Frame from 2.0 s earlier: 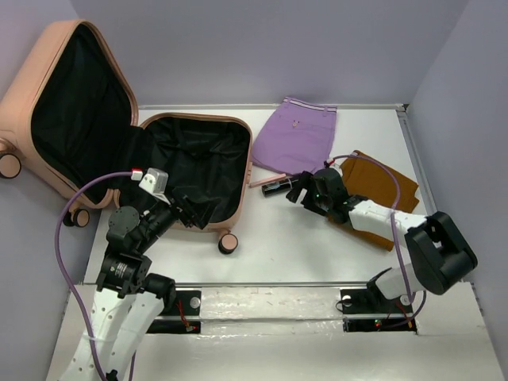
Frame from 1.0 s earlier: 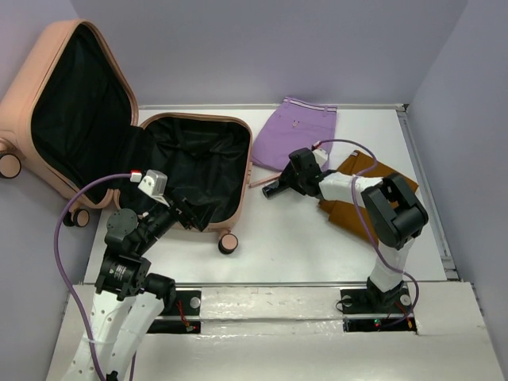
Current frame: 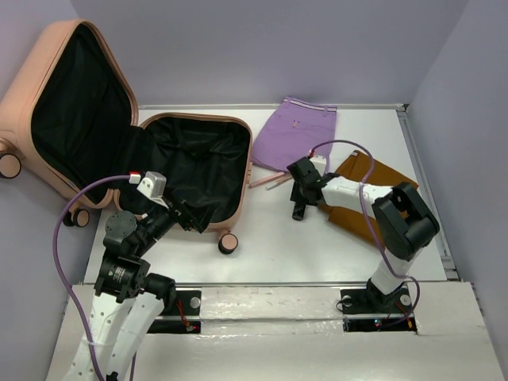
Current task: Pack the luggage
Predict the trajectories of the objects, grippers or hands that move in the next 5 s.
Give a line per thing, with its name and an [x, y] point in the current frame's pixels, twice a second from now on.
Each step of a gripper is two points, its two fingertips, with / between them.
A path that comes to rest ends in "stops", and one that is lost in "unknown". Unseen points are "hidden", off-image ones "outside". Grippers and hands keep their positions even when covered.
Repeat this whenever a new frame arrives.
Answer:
black bottle: [301, 199] [277, 176] [208, 165] [219, 186] hidden hidden hidden hidden [223, 194] stops
thin peach cosmetic pencil: [279, 183] [279, 183] hidden [279, 183] hidden hidden [279, 183] hidden [270, 177] stops
robot's left gripper: [200, 188]/[220, 200] [198, 187]/[219, 199] [189, 186]/[212, 194] [192, 180]/[213, 186] [268, 173]/[287, 180] [291, 171]/[305, 178] [276, 170]/[286, 175] [271, 174]/[281, 179] [269, 176]/[274, 178] [269, 183]/[275, 185] [271, 177]/[277, 179]
robot's right gripper: [298, 196]/[308, 199] [270, 172]/[280, 173] [199, 160]/[209, 159] [213, 151]/[231, 151] [330, 189]/[340, 191] [337, 216]/[346, 220] [330, 217]/[340, 221] [327, 218]/[337, 221] [323, 219]/[333, 221] stops

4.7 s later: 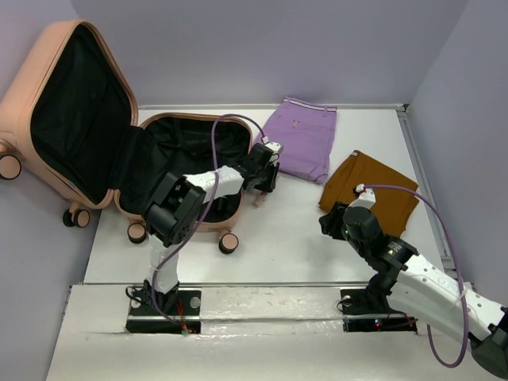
slim pink cosmetic box: [265, 190] [267, 182] [214, 151] [196, 179] [193, 194] stops
thin peach cosmetic pencil: [269, 187] [271, 178] [217, 145] [199, 171] [194, 186] stops
robot's left gripper: [269, 185]/[275, 187] [270, 175]/[276, 176] [214, 144]/[220, 143] [192, 159]/[217, 153] [280, 179]/[304, 184] [313, 206]/[334, 211] [324, 202]/[344, 206] [330, 208]/[338, 209] [328, 213]/[347, 216] [311, 215]/[330, 214] [327, 216]/[345, 215]
robot's right gripper: [320, 217]/[331, 219] [321, 216]/[331, 218] [318, 216]/[329, 218] [321, 203]/[336, 206] [380, 171]/[400, 190] [405, 194]/[417, 217] [403, 192]/[411, 214] [398, 193]/[400, 199] [393, 195]/[395, 203] stops

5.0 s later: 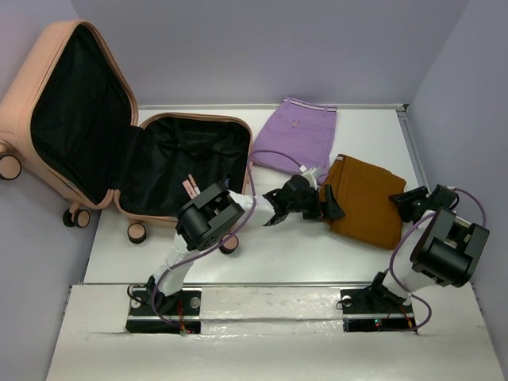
folded brown garment: [364, 200] [365, 208] [365, 208] [360, 205] [318, 188] [253, 160] [199, 143] [192, 169] stops
folded purple garment: [297, 141] [297, 141] [297, 141] [297, 141] [297, 141] [297, 141] [297, 141] [297, 141] [297, 141] [302, 147] [332, 175]
robot's left gripper: [327, 216]/[344, 215] [330, 217]/[331, 217] [329, 217]/[330, 217] [326, 216]/[328, 217] [327, 204]/[329, 204] [264, 162]/[266, 162] [145, 166]/[163, 153] [140, 162]/[162, 147] [222, 173]/[246, 172] [240, 181]/[264, 182] [278, 190]/[304, 196]
robot's right gripper: [390, 196]/[393, 205] [389, 201]/[399, 221] [391, 200]/[402, 222] [384, 201]/[384, 203] [392, 177]/[392, 179] [321, 143]/[323, 144] [219, 133]/[229, 138] [251, 126]/[268, 131] [318, 170]/[338, 179] [328, 179]/[328, 180] [369, 193]/[378, 202]

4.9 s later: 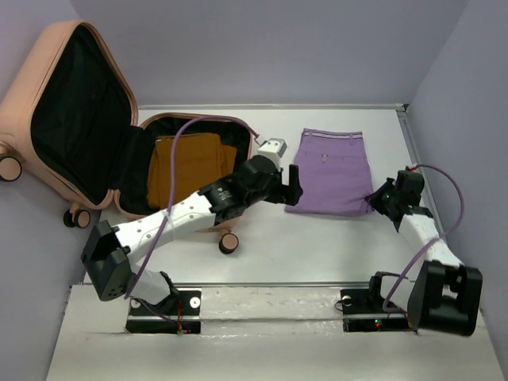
folded purple garment: [331, 174] [337, 180] [340, 183] [340, 183] [334, 182] [324, 180] [319, 183] [314, 156] [223, 165] [202, 174] [206, 172]
robot's left gripper: [275, 185]/[301, 190] [280, 204]/[304, 209] [292, 199]/[312, 201] [303, 204]/[310, 204] [297, 202]/[297, 202] [289, 197]/[289, 197] [289, 194]/[289, 194] [277, 139]/[277, 139] [153, 144]/[155, 143] [120, 159]/[140, 142] [162, 173]/[185, 162]
robot's right gripper: [367, 198]/[367, 198] [368, 188]/[386, 205] [370, 172]/[386, 190] [367, 159]/[379, 175] [353, 159]/[360, 172] [349, 168]/[349, 171] [344, 165]/[344, 166] [340, 133]/[340, 133] [247, 128]/[247, 128] [209, 152]/[222, 156] [237, 147]/[258, 148]

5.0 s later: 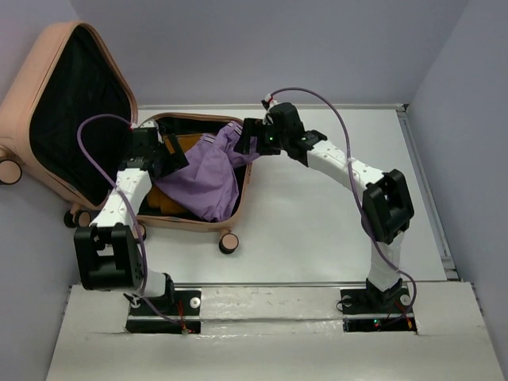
pink hard-shell suitcase: [119, 143] [119, 143] [119, 143] [121, 143] [127, 142] [126, 142] [126, 142] [126, 142] [126, 142] [126, 142] [154, 146]
robot's left gripper: [162, 173]/[185, 162] [147, 188]/[170, 176] [159, 176]/[159, 176] [141, 178]/[152, 170] [167, 168]/[186, 158] [214, 162]/[228, 157] [218, 165]/[241, 159] [187, 125]/[213, 115] [78, 186]/[101, 157] [54, 189]/[72, 169] [73, 164]/[74, 164]
robot's right gripper: [237, 147]/[258, 148] [237, 144]/[250, 144] [215, 139]/[215, 139] [216, 142]/[222, 144] [237, 124]/[255, 124] [264, 148]/[264, 148] [278, 158]/[291, 157] [290, 182]/[303, 181] [295, 194]/[296, 194] [293, 199]/[294, 199] [291, 200]/[292, 200]

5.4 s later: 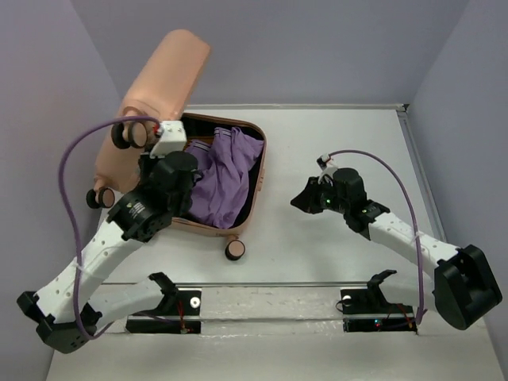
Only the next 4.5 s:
pink hard-shell suitcase: [177, 149] [180, 155] [189, 165] [193, 170] [194, 170] [203, 176] [228, 178] [240, 178] stops
robot's left gripper: [145, 160]/[146, 160] [198, 186]/[227, 199] [161, 150]/[194, 159] [158, 109]/[158, 109] [102, 134]/[102, 134] [136, 168]/[136, 168] [169, 200]/[169, 200] [168, 172]/[172, 170] [163, 90]/[169, 87] [157, 109]/[164, 105]
robot's right gripper: [290, 201]/[291, 201] [290, 193]/[292, 193] [289, 189]/[291, 189] [287, 191]/[287, 191] [282, 194]/[282, 194] [269, 169]/[269, 169] [277, 144]/[277, 144] [272, 102]/[291, 101] [299, 180]/[299, 180] [306, 214]/[306, 214]

